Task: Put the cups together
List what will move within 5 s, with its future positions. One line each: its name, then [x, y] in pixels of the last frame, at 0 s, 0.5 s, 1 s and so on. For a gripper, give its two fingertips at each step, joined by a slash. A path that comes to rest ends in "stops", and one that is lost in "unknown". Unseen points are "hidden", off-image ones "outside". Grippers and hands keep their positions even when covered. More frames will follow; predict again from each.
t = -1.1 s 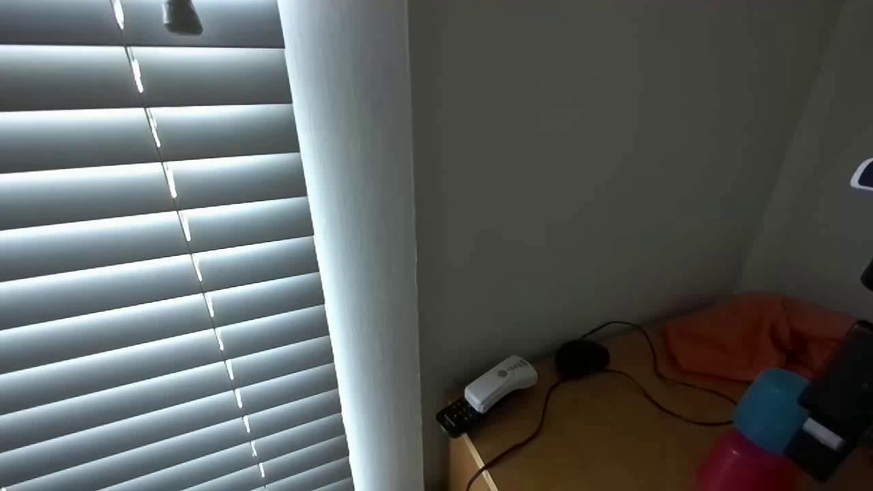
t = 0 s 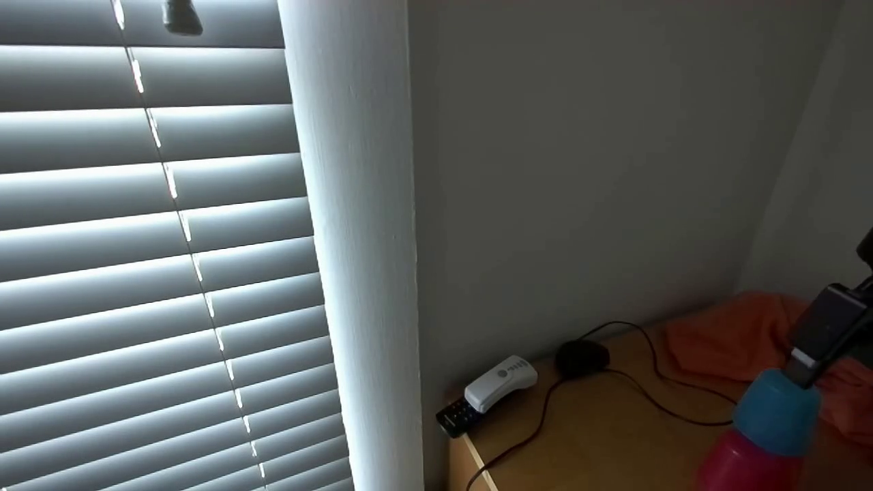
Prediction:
blue cup: [776, 412] [776, 412] [776, 412] [776, 412] [776, 412] [776, 412] [771, 393] [766, 395] [764, 422] [756, 444] [746, 462]
black robot gripper: [795, 379]/[865, 374] [805, 382]/[868, 376] [814, 386]/[871, 379] [802, 394]/[858, 383] [787, 404]/[842, 387] [781, 405]/[815, 390] [777, 386]/[802, 373] [775, 388]/[797, 374] [774, 415]/[794, 398] [765, 442]/[786, 423] [757, 464]/[777, 442]

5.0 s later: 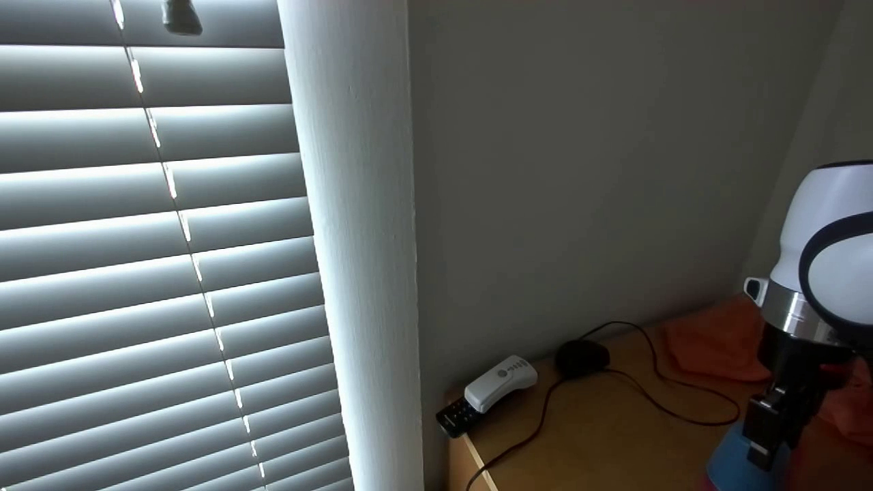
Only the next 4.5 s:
blue cup: [746, 462] [743, 459] [733, 428] [774, 380] [812, 377] [810, 395] [793, 415] [785, 422] [781, 426] [777, 429]
pink cup: [745, 471] [740, 470] [728, 442] [767, 395] [804, 390] [802, 409] [785, 430] [778, 438] [774, 442] [770, 445]
black robot gripper: [757, 464]/[777, 442] [753, 459]/[773, 438] [746, 426]/[765, 408] [791, 372]/[807, 359] [827, 365]/[843, 353] [821, 384]/[838, 370] [801, 405]/[820, 390] [796, 388]/[825, 375] [797, 358]/[838, 346] [798, 328]/[850, 318]

